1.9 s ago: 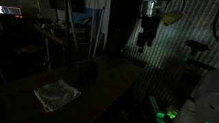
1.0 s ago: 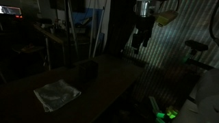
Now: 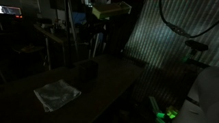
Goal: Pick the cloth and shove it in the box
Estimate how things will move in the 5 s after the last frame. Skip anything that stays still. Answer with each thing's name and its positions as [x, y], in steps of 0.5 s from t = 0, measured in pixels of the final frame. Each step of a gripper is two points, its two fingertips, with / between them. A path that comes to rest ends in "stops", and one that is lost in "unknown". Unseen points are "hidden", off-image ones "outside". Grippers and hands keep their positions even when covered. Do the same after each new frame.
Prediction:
white cloth: [57, 95] [57, 95] [57, 95] [57, 95] [57, 95] [57, 95] [56, 96] [57, 95] [60, 97] [63, 92] [74, 75]
gripper: [104, 41]/[90, 47] [82, 41]/[67, 46] [74, 54]/[59, 61] [65, 68]/[51, 76] [62, 79]/[48, 88] [65, 88]/[53, 98] [63, 90]/[52, 99] [60, 92]/[57, 96] [63, 93]/[61, 94] [65, 88]/[63, 89] [76, 71]/[74, 72]

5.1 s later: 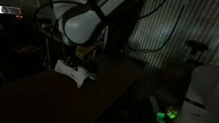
white cloth: [75, 73] [89, 56] [88, 52] [86, 54] [85, 59] [86, 61] [87, 63] [87, 64] [86, 66] [85, 67] [87, 66]
gripper: [78, 68]/[76, 69] [93, 51]/[92, 52] [92, 47]/[91, 47] [87, 52]/[86, 52] [88, 55]/[88, 56] [89, 60]/[88, 60] [87, 64]/[86, 65] [87, 65]/[86, 66] [87, 67]/[86, 67] [84, 71]/[83, 72] [83, 72]/[82, 73]

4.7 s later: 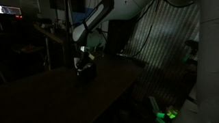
white cloth: [84, 67] [90, 65] [96, 64] [94, 64] [93, 64] [93, 64] [93, 64] [93, 64] [93, 64] [93, 65] [93, 67]
small black box: [87, 72] [92, 71] [98, 70] [96, 71] stops
gripper: [83, 72]/[82, 73] [86, 71]/[85, 72] [95, 66]/[95, 67] [96, 61]/[94, 62] [94, 60]/[93, 61] [96, 56]/[95, 57] [97, 50]/[96, 51] [97, 46]/[96, 47] [96, 51]/[95, 52] [95, 59]/[94, 60] [94, 68]/[93, 68]

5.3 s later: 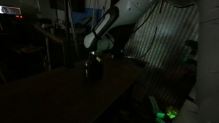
white cloth: [93, 70] [93, 70] [93, 70] [93, 70] [93, 70] [93, 70] [93, 70] [92, 72] [91, 73] stops
gripper: [94, 72]/[93, 73] [95, 74]/[93, 74] [95, 69]/[94, 70] [95, 58]/[94, 59] [93, 54]/[92, 54] [91, 58]/[90, 58] [90, 62]/[89, 62] [89, 66]/[88, 67] [90, 70]/[88, 70] [89, 72]/[88, 73] [88, 73]/[87, 74]

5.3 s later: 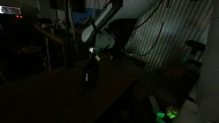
gripper: [90, 73]/[89, 73] [93, 67]/[92, 67] [90, 63]/[89, 64] [89, 65]/[89, 65] [91, 67]/[91, 68] [93, 68]/[92, 68] [91, 72]/[91, 73] [88, 76]/[88, 77] [88, 77]/[88, 78] [88, 78]/[88, 78] [90, 75]/[89, 76]

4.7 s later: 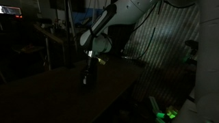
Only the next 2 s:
gripper: [89, 78]/[88, 78] [91, 72]/[90, 72] [95, 60]/[94, 61] [100, 47]/[99, 48] [104, 40]/[101, 42]

